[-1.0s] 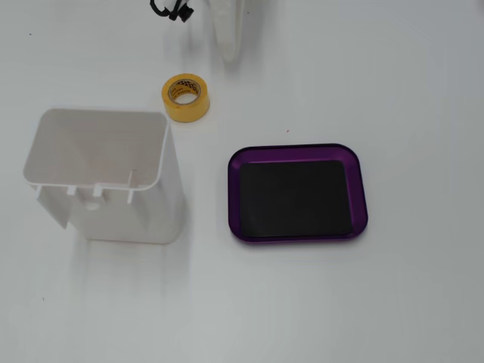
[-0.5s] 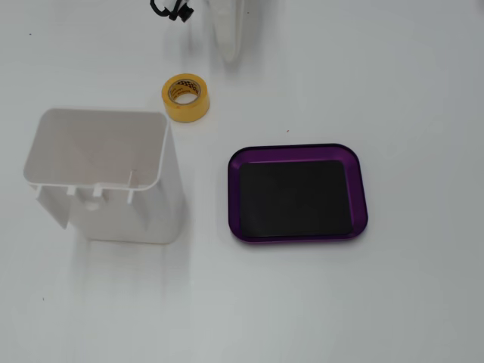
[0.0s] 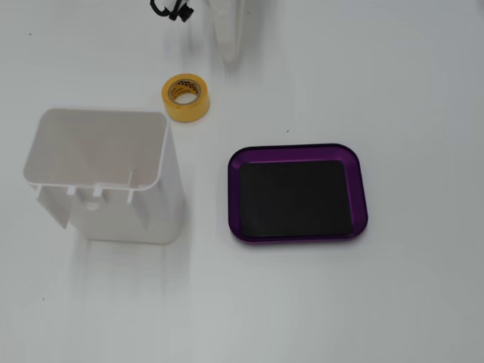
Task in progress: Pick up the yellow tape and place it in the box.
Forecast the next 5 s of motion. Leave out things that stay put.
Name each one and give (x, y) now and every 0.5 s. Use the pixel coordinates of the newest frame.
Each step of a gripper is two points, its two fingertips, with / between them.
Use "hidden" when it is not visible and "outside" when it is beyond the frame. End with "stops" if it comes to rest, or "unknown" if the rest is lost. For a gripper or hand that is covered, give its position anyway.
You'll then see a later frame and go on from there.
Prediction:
yellow tape roll: (185, 98) (185, 98) (185, 98) (185, 98) (185, 98) (185, 98) (185, 98) (185, 98) (185, 98) (189, 92) (227, 60)
white robot gripper: (228, 61)/(232, 57) (228, 61)/(232, 57) (228, 61)/(232, 57) (228, 57)/(232, 54) (210, 69)/(225, 60) (176, 73)/(201, 67) (185, 78)/(210, 67) (186, 81)/(211, 69) (191, 87)/(215, 73) (194, 87)/(214, 74) (228, 59)/(234, 54)

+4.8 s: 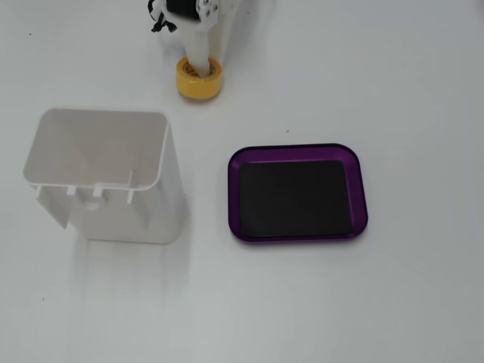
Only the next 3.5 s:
yellow tape roll: (199, 77) (269, 35) (284, 123) (291, 183) (292, 194) stops
white robot gripper: (203, 76)/(211, 71) (265, 32)/(268, 27) (284, 119)/(285, 113) (286, 155)/(287, 144) outside (234, 39)/(240, 32) (238, 57)/(242, 51) (241, 64)/(244, 60)

